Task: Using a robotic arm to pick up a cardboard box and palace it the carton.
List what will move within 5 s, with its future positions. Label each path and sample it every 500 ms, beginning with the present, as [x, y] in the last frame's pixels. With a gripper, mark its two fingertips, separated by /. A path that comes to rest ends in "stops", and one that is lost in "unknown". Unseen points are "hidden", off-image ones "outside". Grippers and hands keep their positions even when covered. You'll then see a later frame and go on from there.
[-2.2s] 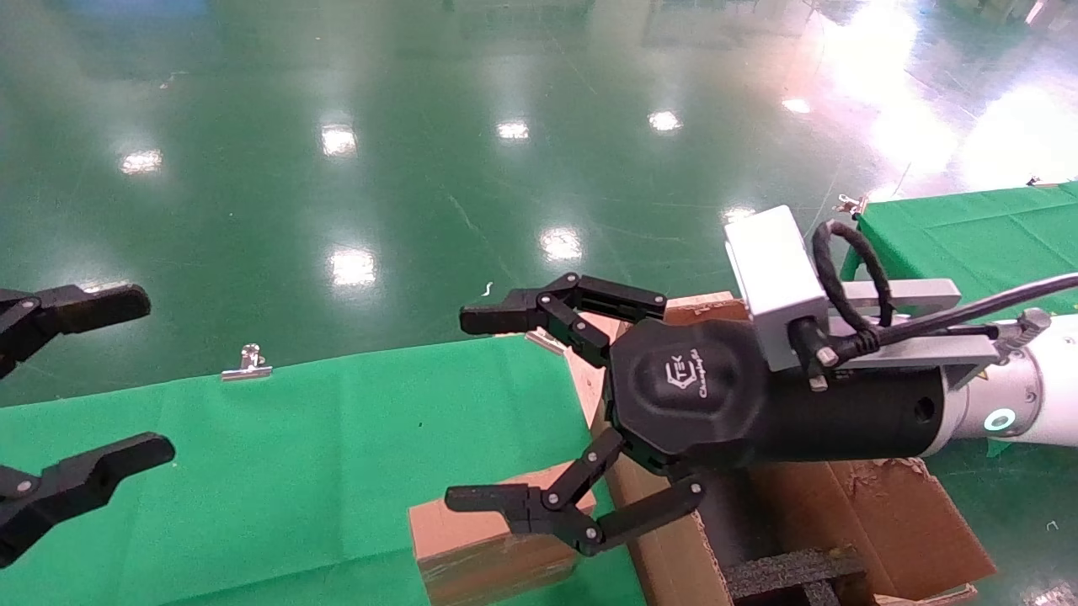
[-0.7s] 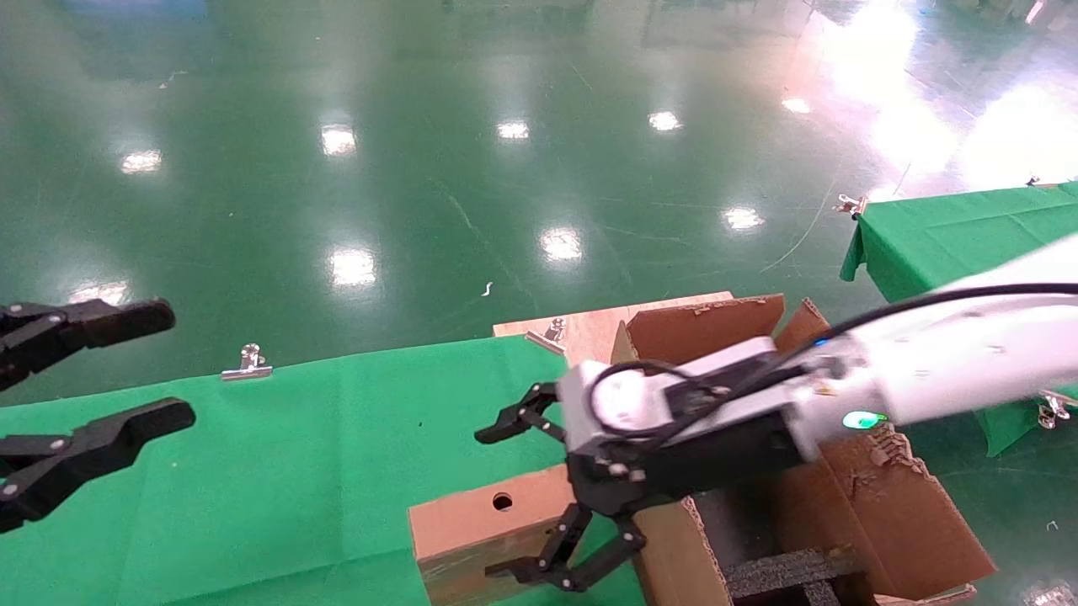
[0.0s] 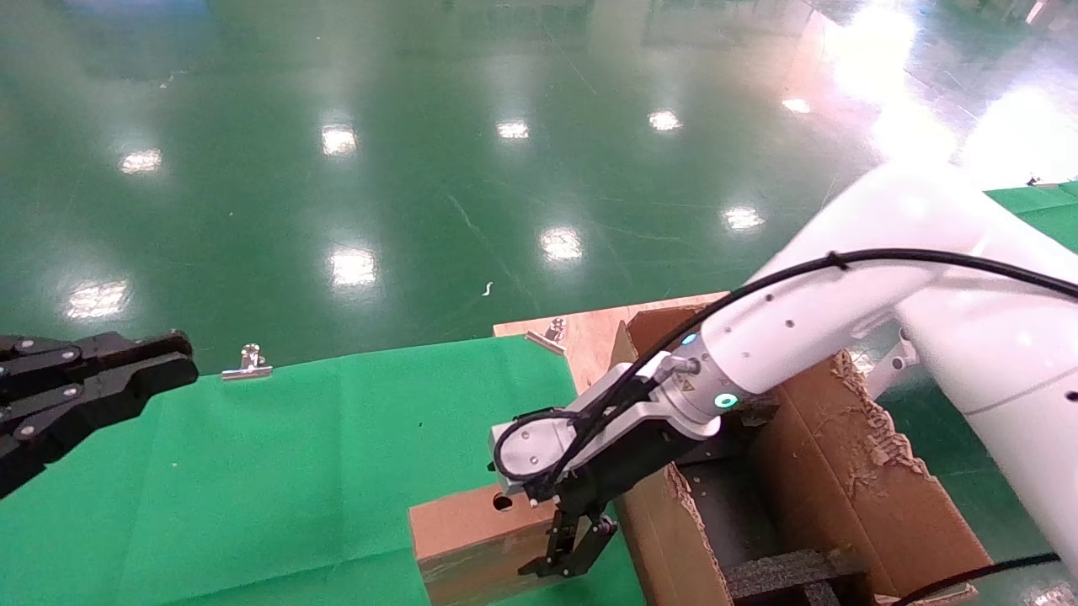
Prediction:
small brown cardboard box: [502, 539] [502, 539] [502, 541] [501, 540] [503, 454] [543, 326] [678, 315] [768, 352] [831, 393] [858, 411] [852, 419]
robot's left gripper: [45, 399]/[39, 369] [45, 388]/[43, 377] [44, 404]/[36, 364] [31, 440]/[13, 341] [11, 469]/outside stops
robot's right gripper: [520, 566]/[495, 482] [530, 563]/[501, 484] [525, 560]/[500, 492] [514, 545]/[500, 507] [506, 441]/[501, 422] [552, 294]/[550, 276] [695, 285]/[696, 270] [865, 356]/[867, 342] [895, 389]/[898, 376] [875, 379]/[881, 370] [860, 391]/[869, 386]

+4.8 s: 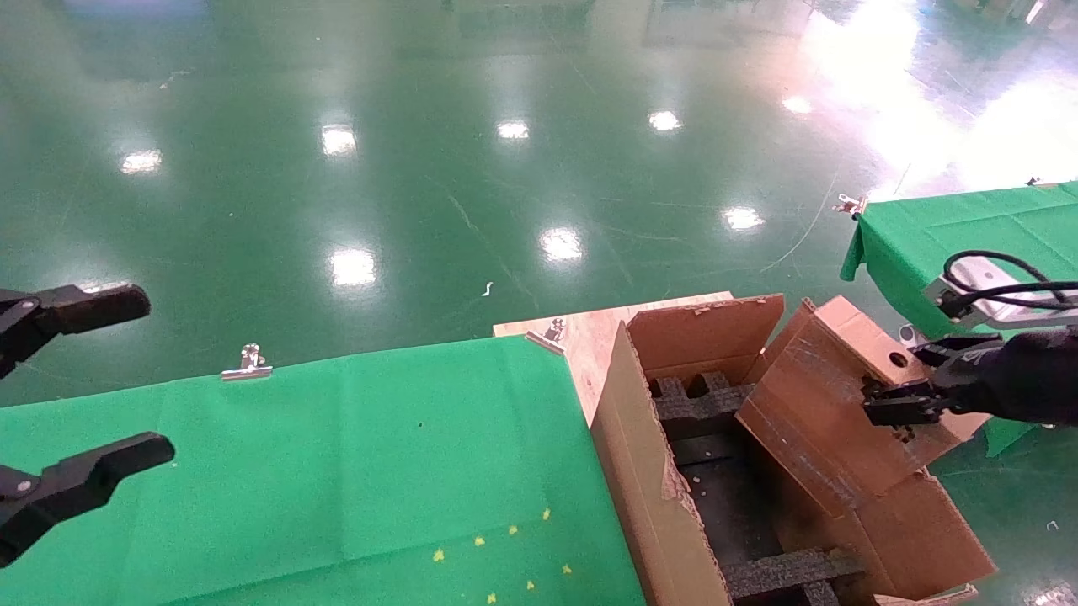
small brown cardboard box: [856, 407] [847, 436] [851, 441] [853, 446] [846, 456] [830, 468] [815, 473] [808, 488] [805, 495] [805, 495] [778, 490]
robot's right gripper: [865, 383]/[873, 376] [861, 397]/[869, 394] [871, 397]/[880, 394] [866, 417]/[876, 414] [851, 435]/[861, 432] [838, 448]/[847, 446] [821, 455]/[830, 452] [812, 482]/[821, 480] [807, 494]/[816, 491] [804, 488]/[824, 482] [789, 452]/[829, 439]

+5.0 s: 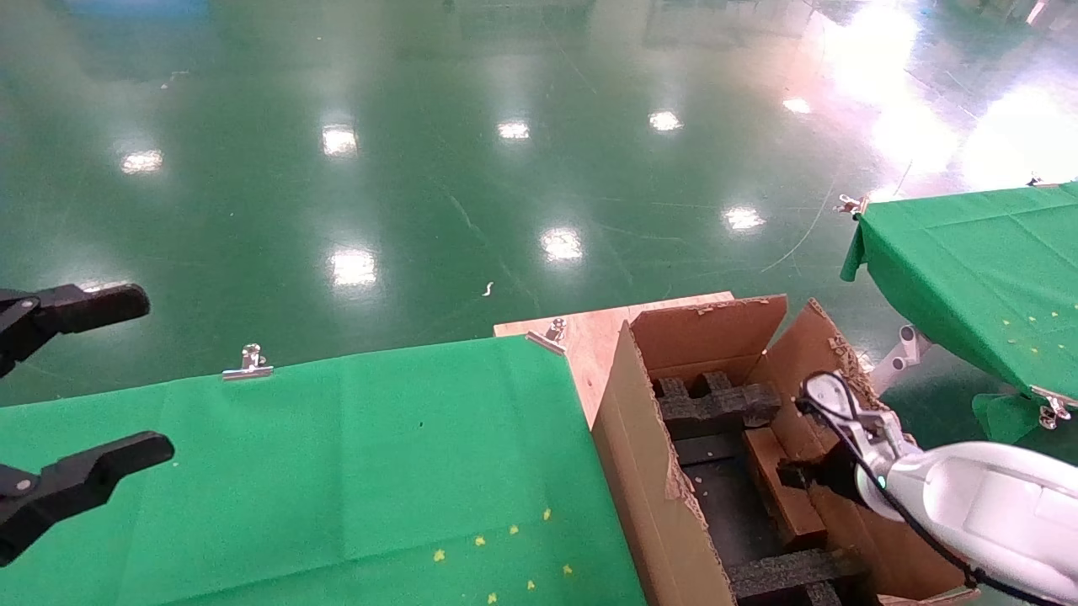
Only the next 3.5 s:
robot's right gripper: [789, 452]/[829, 439] [718, 345]/[771, 328] [670, 242]/[727, 223] [663, 238]/[720, 219] [622, 300]/[673, 276] [556, 367]/[599, 329] [489, 422]/[520, 354] [459, 465]/[473, 342]

